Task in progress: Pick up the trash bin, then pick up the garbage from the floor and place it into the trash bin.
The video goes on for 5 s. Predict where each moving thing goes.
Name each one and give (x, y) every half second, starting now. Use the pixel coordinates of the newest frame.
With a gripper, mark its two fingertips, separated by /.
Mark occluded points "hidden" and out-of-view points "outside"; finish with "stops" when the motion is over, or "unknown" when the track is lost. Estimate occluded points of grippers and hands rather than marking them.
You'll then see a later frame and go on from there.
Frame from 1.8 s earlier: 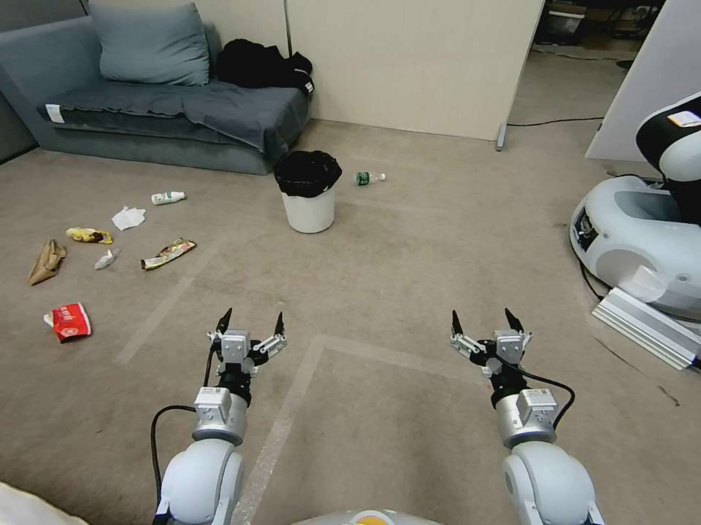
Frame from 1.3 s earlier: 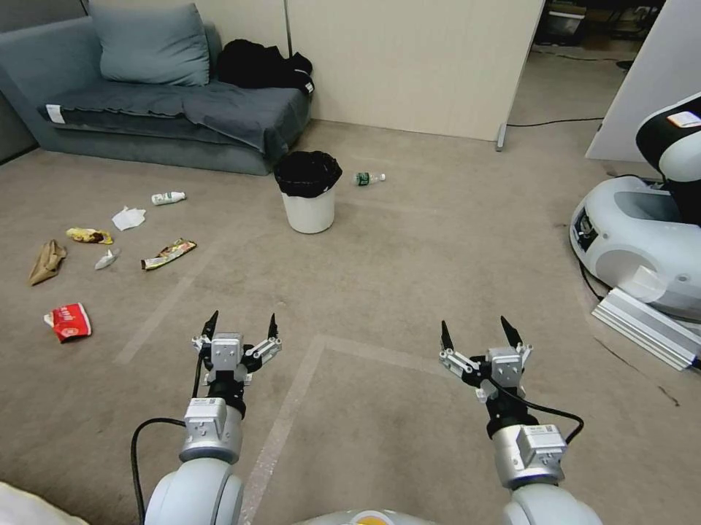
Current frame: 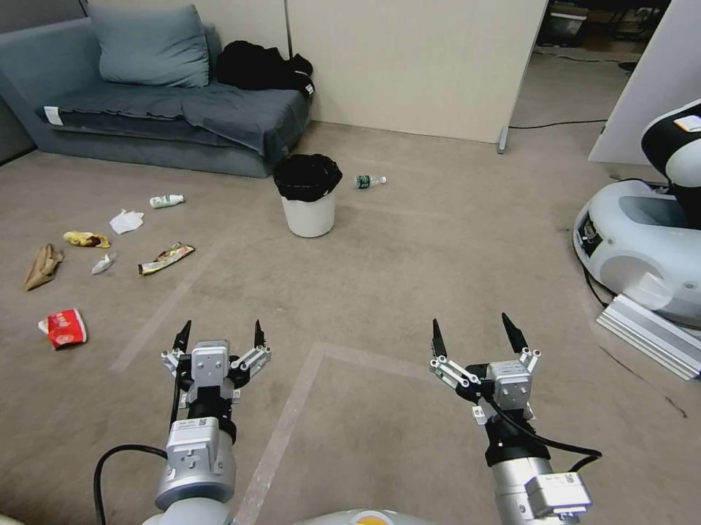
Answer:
white trash bin with black liner: (307, 195) (300, 219) (293, 248) (286, 282) (281, 315) (277, 336) (273, 358) (273, 362) stops
clear plastic bottle with green label: (369, 182) (368, 200) (369, 221) (371, 245) (374, 268) (375, 282) (375, 296) stops
long colorful snack wrapper: (166, 258) (143, 294) (117, 334) (88, 383) (62, 430) (48, 458) (34, 486) (32, 491) stops
robot's left gripper: (191, 324)/(258, 322) (194, 325)/(260, 323) (192, 325)/(258, 322) (194, 325)/(260, 322) (194, 323)/(261, 321) (194, 323)/(260, 321) (182, 323)/(248, 318) (183, 330)/(238, 320) (195, 357)/(241, 344) (197, 361)/(227, 352) (217, 361)/(224, 358)
robot's right gripper: (502, 317)/(436, 323) (499, 319)/(433, 325) (499, 319)/(434, 325) (499, 320)/(433, 327) (495, 321)/(430, 328) (494, 320)/(429, 328) (493, 320)/(428, 328) (490, 315)/(425, 326) stops

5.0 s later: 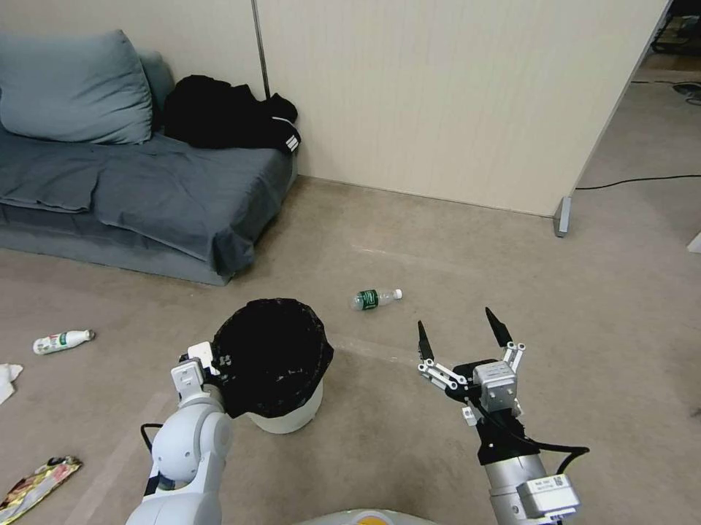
white trash bin with black liner: (273, 364) (275, 359) (270, 344) (269, 358) (268, 355) (268, 355) (268, 355) (266, 352) (248, 362) (248, 364) (255, 368)
clear plastic bottle with green label: (376, 299) (377, 299) (376, 299) (376, 300) (376, 313) (377, 335) (377, 351) (377, 358) stops
long colorful snack wrapper: (33, 491) (35, 489) (32, 491) (30, 494) (19, 510) (9, 524) hidden hidden hidden hidden hidden
robot's left gripper: (217, 361)/(224, 358) (224, 367)/(227, 366) (206, 340)/(207, 339) (201, 345)/(202, 345) (199, 342)/(200, 342) (200, 343)/(201, 342) (199, 342)/(200, 342) (196, 340)/(197, 340) (178, 352)/(179, 352) (179, 355)/(180, 355) (186, 356)/(187, 356)
robot's right gripper: (486, 312)/(421, 325) (492, 307)/(425, 318) (486, 301)/(422, 312) (489, 305)/(425, 316) (485, 306)/(421, 317) (483, 308)/(420, 319) (482, 307)/(419, 318) (490, 280)/(431, 296) (423, 280)/(398, 316) (391, 330)/(384, 372) (387, 340)/(385, 382)

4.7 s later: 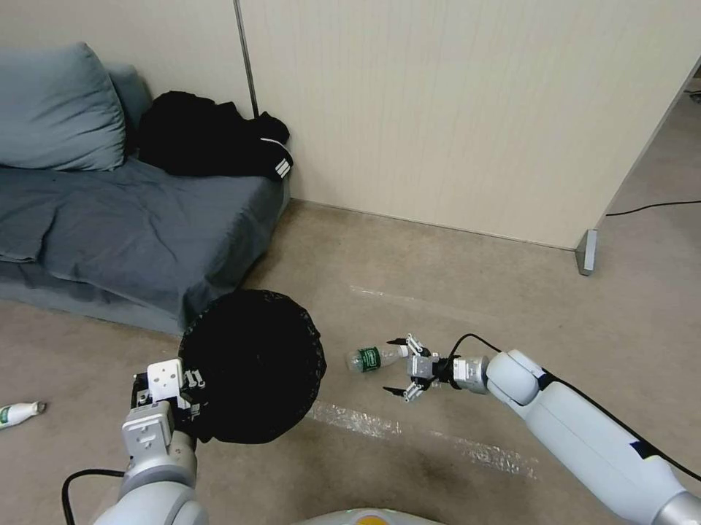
white trash bin with black liner: (252, 366) (257, 369) (260, 371) (261, 373) (262, 374) (264, 374) (268, 372) (273, 371) (277, 373) (280, 376) (283, 376)
clear plastic bottle with green label: (377, 358) (377, 358) (376, 358) (375, 359) (373, 360) (365, 336) (356, 277) (327, 307) (300, 346) (287, 353) (268, 388)
robot's left gripper: (183, 356)/(184, 356) (188, 357)/(190, 357) (192, 361)/(194, 361) (192, 364)/(193, 363) (195, 363)/(196, 363) (197, 362)/(198, 362) (203, 357)/(204, 357) (210, 357)/(211, 357) (216, 358)/(217, 358) stops
robot's right gripper: (388, 344)/(385, 387) (379, 337)/(377, 378) (364, 336)/(361, 375) (379, 349)/(375, 380) (377, 357)/(375, 368) (365, 339)/(363, 343) (360, 277)/(357, 281) (346, 296)/(343, 301) (304, 360)/(301, 366) (283, 360)/(280, 365) (294, 351)/(278, 381)

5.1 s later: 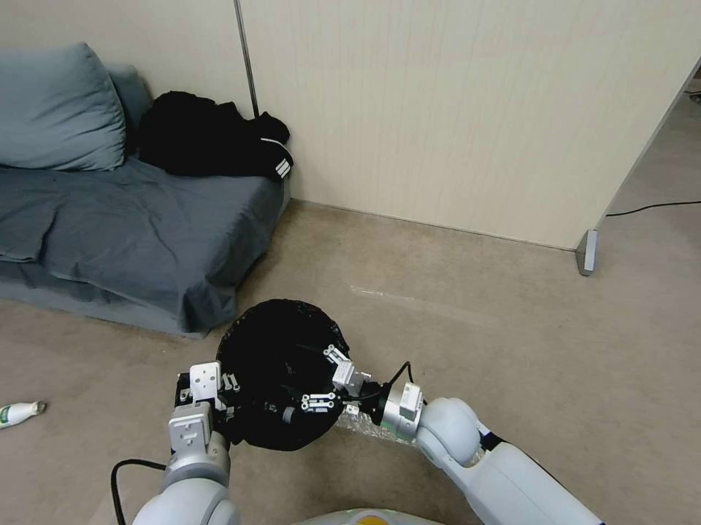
clear plastic bottle with green label: (263, 404) (255, 388) (254, 388) (253, 392) (254, 396) (252, 399) (251, 402) stops
long colorful snack wrapper: hidden hidden hidden hidden (55, 497) (127, 422) (192, 374) hidden (327, 328) (341, 325) (341, 325)
robot's left gripper: (220, 359)/(221, 359) (213, 354)/(214, 354) (211, 353)/(212, 353) (206, 358)/(207, 358) (207, 363)/(208, 362) (206, 364)/(207, 364) (205, 366)/(206, 366) (207, 367)/(207, 367) stops
robot's right gripper: (298, 348)/(279, 384) (337, 316)/(303, 371) (441, 290)/(385, 315) (436, 311)/(382, 325) (433, 311)/(379, 324) (425, 312)/(372, 326) (418, 315)/(365, 330) stops

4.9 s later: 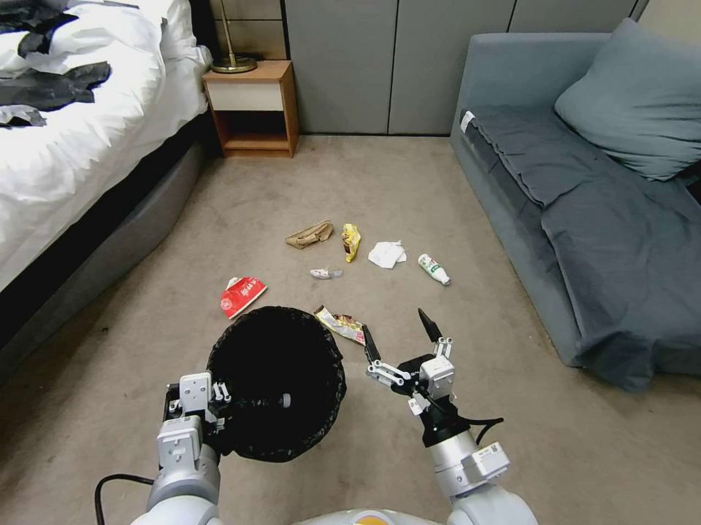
white trash bin with black liner: (276, 384) (276, 383) (273, 381) (267, 376) (258, 373) (254, 377) (255, 382) (259, 384) stops
clear plastic bottle with green label: (256, 404) (256, 402) (253, 400) (248, 396) (242, 393) (237, 399) (237, 405) (240, 407) stops
long colorful snack wrapper: (341, 325) (342, 335) (344, 369) (345, 382) (345, 389) (345, 389) (345, 389) (345, 389) (346, 386) (352, 384) (374, 316)
robot's left gripper: (211, 367)/(212, 367) (211, 366)/(212, 366) (209, 365)/(210, 365) (205, 362)/(205, 362) (192, 359)/(193, 359) (181, 367)/(182, 367) (191, 370)/(191, 370) stops
robot's right gripper: (418, 312)/(365, 329) (419, 313)/(366, 329) (419, 312)/(366, 329) (418, 314)/(367, 332) (393, 337)/(356, 363) (362, 351)/(335, 379) (371, 364)/(346, 390) (373, 374)/(350, 396) (362, 380)/(352, 390) (358, 390)/(358, 390) (379, 343)/(379, 344)

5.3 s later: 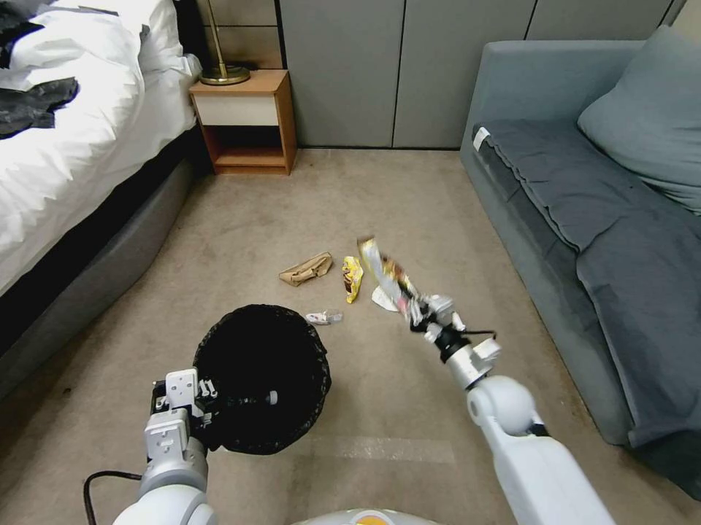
white trash bin with black liner: (262, 380) (269, 379) (279, 380) stops
clear plastic bottle with green label: (242, 401) (251, 401) (261, 400) stops
long colorful snack wrapper: (388, 276) (305, 320) (268, 357) (271, 391) (276, 409) stops
robot's left gripper: (197, 366)/(198, 366) (209, 364)/(210, 364) (217, 365)/(218, 365) stops
robot's right gripper: (399, 282)/(399, 282) (316, 318)/(316, 318) (281, 363)/(281, 363) (290, 353)/(275, 369) (306, 346)/(271, 382) (384, 265)/(332, 297) (505, 294)/(446, 302) (510, 315)/(454, 320) (515, 311)/(459, 315) (513, 312)/(457, 316) (505, 311)/(450, 318)

